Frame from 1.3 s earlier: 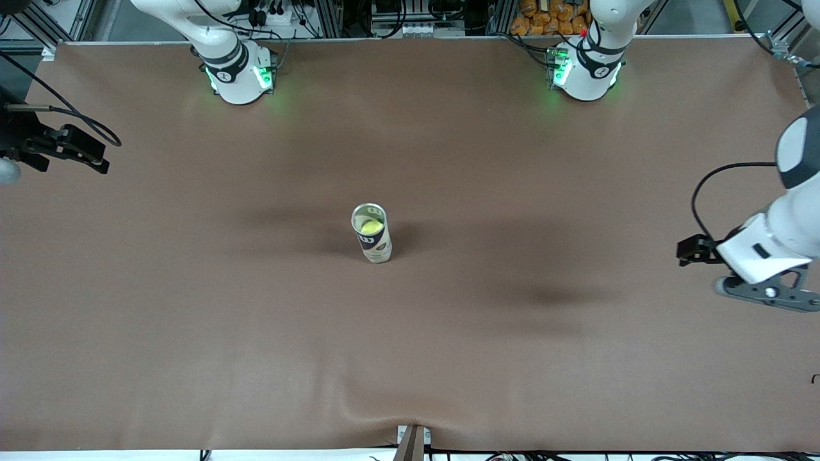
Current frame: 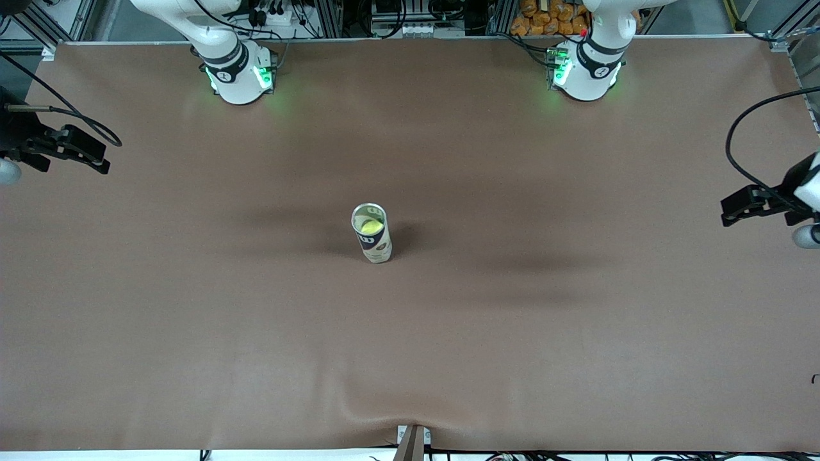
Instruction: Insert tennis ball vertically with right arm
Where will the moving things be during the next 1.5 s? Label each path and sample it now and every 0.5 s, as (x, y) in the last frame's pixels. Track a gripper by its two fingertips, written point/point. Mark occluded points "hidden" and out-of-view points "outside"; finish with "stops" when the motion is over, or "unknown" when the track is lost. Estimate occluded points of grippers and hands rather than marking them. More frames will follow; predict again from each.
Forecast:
robot's left gripper: (727, 222)/(786, 220) (753, 183)/(815, 177) (765, 160)/(818, 150) (728, 133)/(782, 127)

